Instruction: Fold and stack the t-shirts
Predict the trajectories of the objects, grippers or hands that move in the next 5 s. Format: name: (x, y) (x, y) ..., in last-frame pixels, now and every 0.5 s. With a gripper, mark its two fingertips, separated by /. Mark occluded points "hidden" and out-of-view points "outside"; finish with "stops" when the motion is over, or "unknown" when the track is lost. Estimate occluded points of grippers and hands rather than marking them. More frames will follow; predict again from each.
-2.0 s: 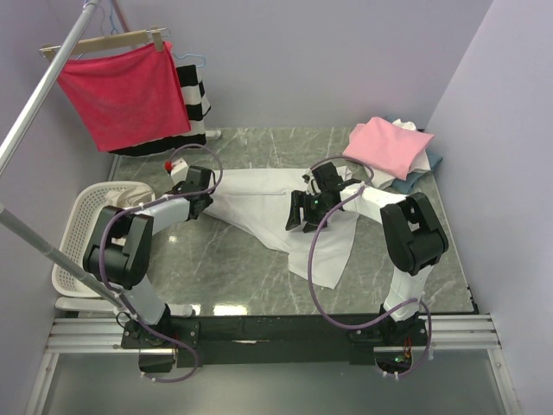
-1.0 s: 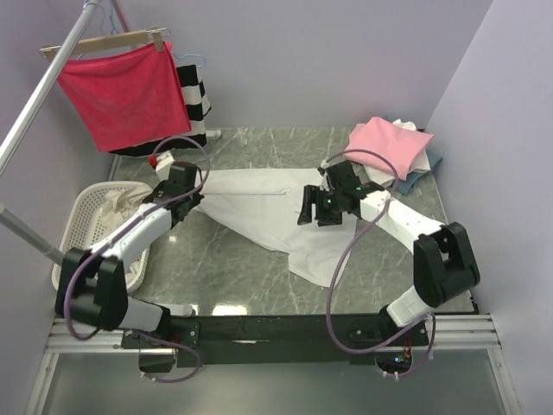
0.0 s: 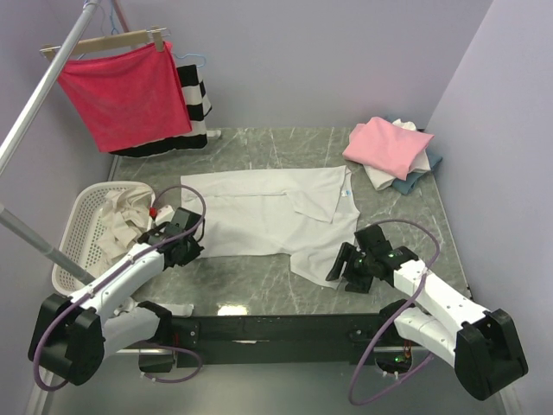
robot's left gripper: (193, 254)/(193, 254) (193, 264)/(193, 264) (194, 259)/(194, 259) (191, 272)/(191, 272) (200, 266)/(201, 266) (201, 249)/(202, 248) (193, 252)/(193, 252) (186, 264)/(186, 263) (190, 243)/(190, 243) (188, 237)/(188, 237) (170, 231)/(193, 226)
robot's right gripper: (327, 278)/(344, 288) (332, 282)/(332, 283) (341, 266)/(341, 266) (357, 262)/(357, 262) (345, 249)/(345, 249) (346, 232)/(346, 232) (346, 224)/(346, 224) (348, 223)/(348, 223) (342, 207)/(342, 207) (334, 197)/(334, 197) (328, 184)/(344, 187)

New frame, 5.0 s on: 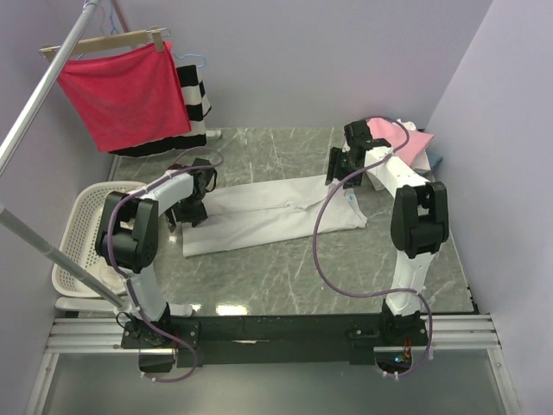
robot's left gripper: (172, 231)/(192, 226) (180, 210)/(208, 200) (198, 207)/(225, 197) stops
robot's right gripper: (327, 184)/(343, 187) (320, 186)/(337, 192) (302, 203)/(317, 210) (296, 190)/(310, 197) (287, 173)/(300, 180) (298, 195)/(314, 200) (284, 192)/(299, 197) (278, 189)/(292, 194) (275, 185)/(290, 189) (273, 184)/(287, 188) (282, 196)/(297, 201)

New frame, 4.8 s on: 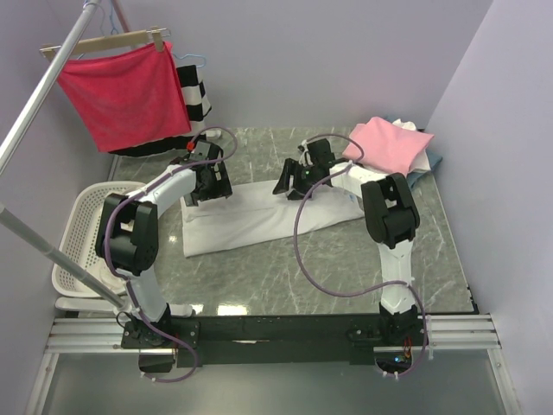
white t-shirt: (274, 212) (288, 221) (288, 221) (288, 220) (268, 223) (264, 227) (264, 231) (264, 223) (259, 212) (264, 216) (266, 215)
robot's left gripper: (199, 204)/(226, 197) (201, 204)/(228, 197) (224, 203)/(249, 198) (224, 206)/(248, 200) (223, 247)/(250, 241) (239, 190)/(268, 186) (287, 172)/(309, 174) (285, 164)/(306, 166) (265, 154)/(285, 153) (266, 154)/(286, 152) (273, 149)/(292, 145)
robot's right gripper: (275, 193)/(289, 198) (299, 200)/(316, 203) (330, 226)/(349, 234) (327, 213)/(346, 221) (293, 177)/(311, 181) (302, 146)/(321, 150) (313, 196)/(334, 201) (275, 230)/(292, 229) (257, 267)/(274, 266) (270, 277)/(290, 276) (272, 256)/(294, 252)

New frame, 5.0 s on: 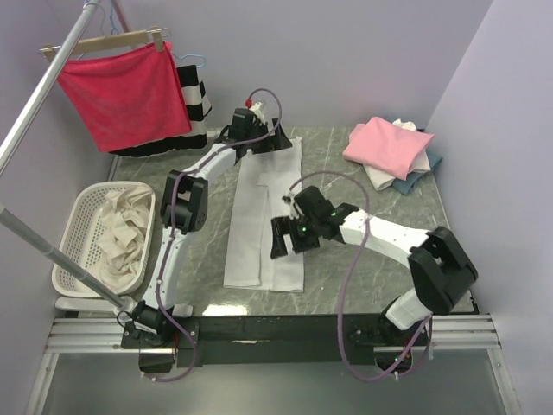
robot's left gripper: (273, 149)/(292, 145) (236, 167)/(261, 162) (215, 240)/(242, 233) (212, 285)/(240, 275) (220, 282)/(240, 275) (231, 279)/(233, 278) (238, 291)/(238, 291) (232, 293)/(250, 288) (239, 293)/(239, 293) (236, 288)/(236, 288) (232, 264)/(233, 264)
robot's right gripper: (272, 256)/(294, 251) (306, 236)/(331, 240) (302, 266)/(323, 270) (293, 279)/(313, 281) (286, 280)/(300, 281) (292, 283)/(296, 283) (302, 285)/(303, 285) (297, 284)/(310, 285) (301, 295)/(301, 295) (299, 294)/(299, 294) (290, 260)/(290, 260)

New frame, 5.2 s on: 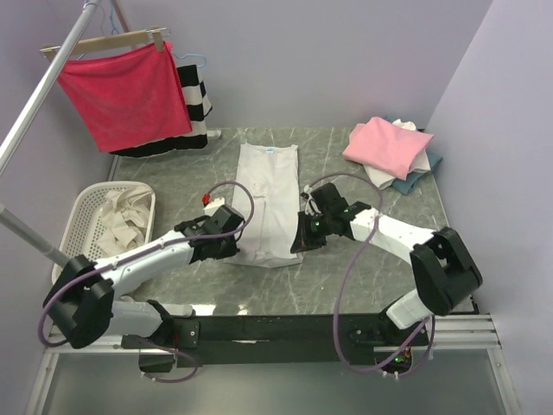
robot's left gripper: (232, 251)/(232, 251) (229, 225)/(230, 225) (215, 197)/(239, 192) (216, 214)/(240, 210) (225, 225)/(247, 220) (230, 222)/(252, 218) (233, 202)/(256, 198) (227, 195)/(251, 191) (233, 218)/(255, 215) (242, 219)/(263, 215) (240, 207)/(261, 204)
robot's right gripper: (292, 251)/(292, 251) (289, 225)/(289, 225) (293, 207)/(308, 209) (266, 226)/(278, 226) (265, 238)/(278, 239) (264, 232)/(278, 232) (269, 211)/(283, 211) (271, 205)/(284, 206) (266, 219)/(280, 220) (266, 219)/(279, 219) (269, 224)/(283, 224)

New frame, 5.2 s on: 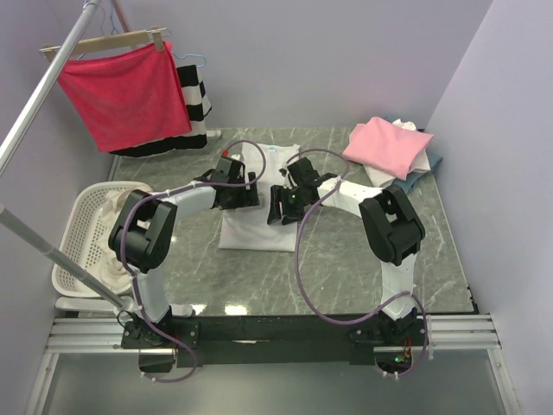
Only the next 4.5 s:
white t-shirt: (262, 198) (263, 195) (263, 195) (263, 195) (263, 195) (263, 195) (264, 206) (267, 220) (266, 207) (264, 194)
robot's left gripper: (236, 206)/(258, 203) (224, 195)/(249, 191) (213, 210)/(240, 205) (212, 237)/(238, 231) (224, 244)/(244, 238) (238, 242)/(239, 241) (245, 259)/(245, 259) (240, 258)/(240, 258) (239, 221)/(239, 221) (240, 181)/(241, 181)
robot's right gripper: (269, 223)/(283, 223) (272, 216)/(287, 216) (292, 192)/(309, 193) (299, 227)/(315, 228) (286, 236)/(299, 240) (286, 241)/(286, 241) (294, 256)/(294, 256) (296, 262)/(296, 262) (289, 221)/(289, 221) (282, 180)/(282, 180)

